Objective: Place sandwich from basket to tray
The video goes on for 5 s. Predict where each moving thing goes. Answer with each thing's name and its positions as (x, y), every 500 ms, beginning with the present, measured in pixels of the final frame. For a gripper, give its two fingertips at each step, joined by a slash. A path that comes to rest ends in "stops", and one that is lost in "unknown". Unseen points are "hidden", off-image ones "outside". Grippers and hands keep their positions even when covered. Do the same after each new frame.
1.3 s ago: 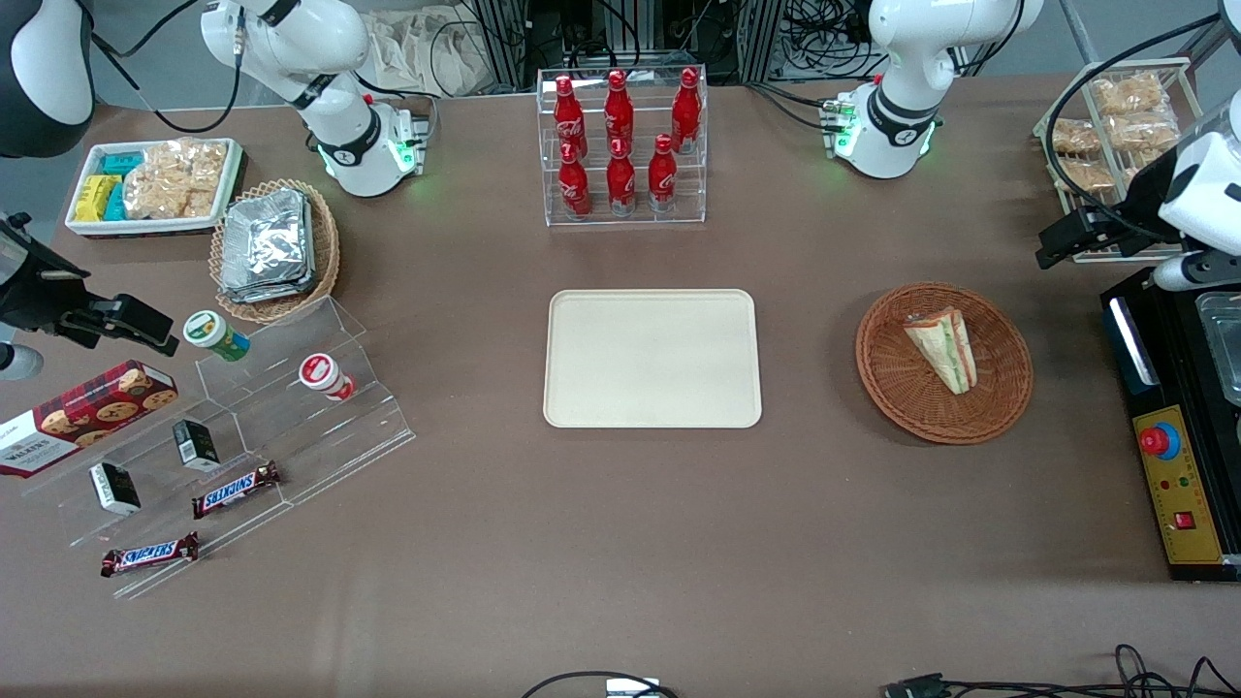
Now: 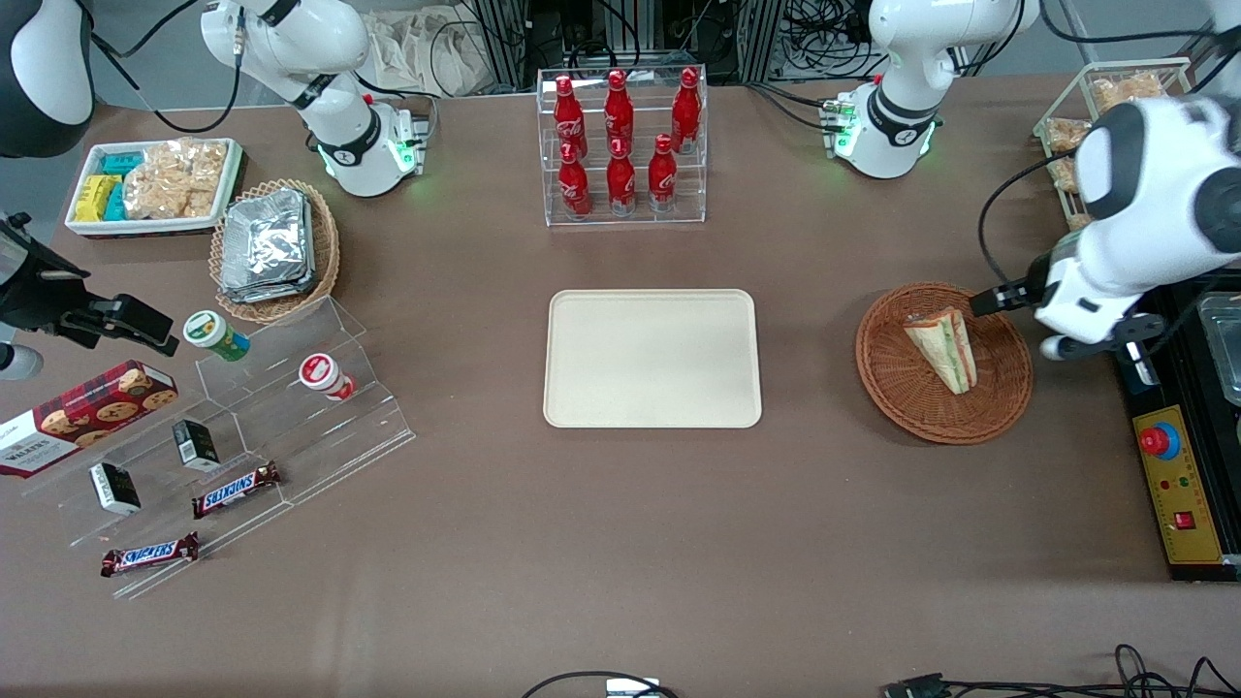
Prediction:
wrapped triangular sandwich: (944, 347) (944, 347) (944, 347) (969, 334) (1046, 292) (1039, 267) (913, 277) hidden (714, 359) stops
gripper: (978, 310)/(1037, 292) (940, 336)/(991, 320) (924, 348)/(969, 334) (943, 342)/(962, 335) (1043, 280)/(1058, 276) (1064, 251)/(1078, 249) (796, 275)/(808, 271) (722, 314)/(733, 312) (716, 342)/(725, 342) (710, 349)/(720, 351) (709, 344)/(756, 347)

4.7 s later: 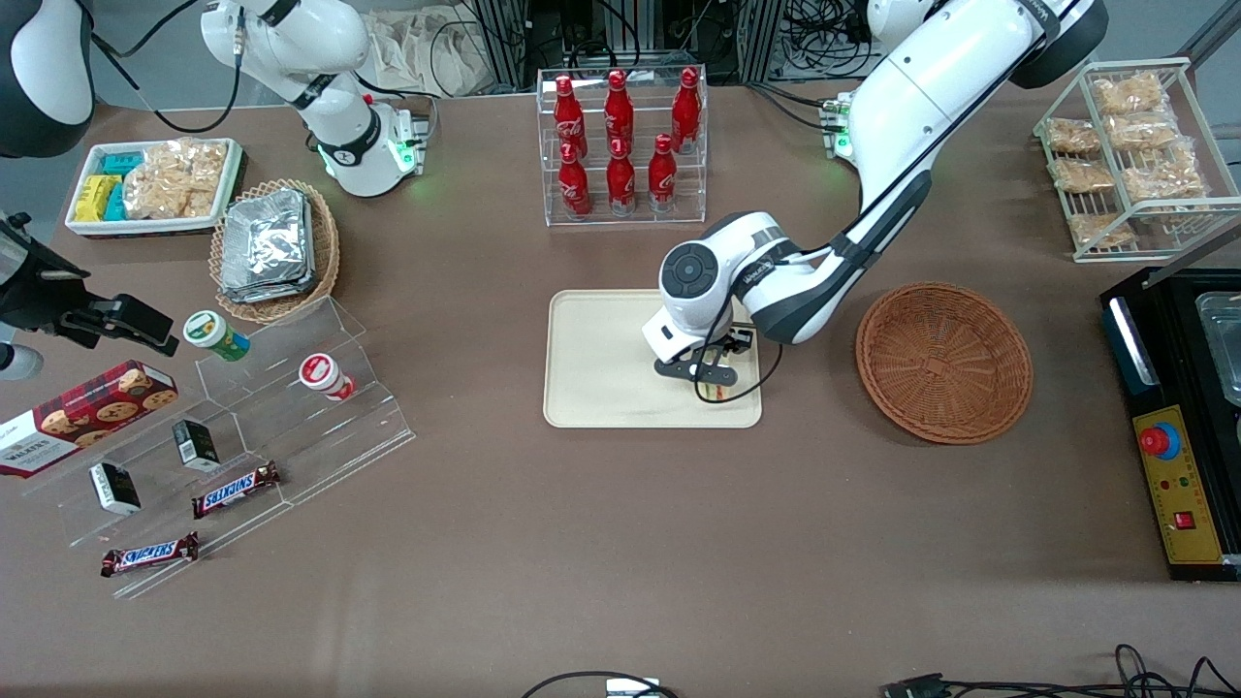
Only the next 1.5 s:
gripper: (706, 349)/(727, 352) (718, 331)/(775, 331) (849, 276)/(922, 266) (1023, 265)/(1099, 251)

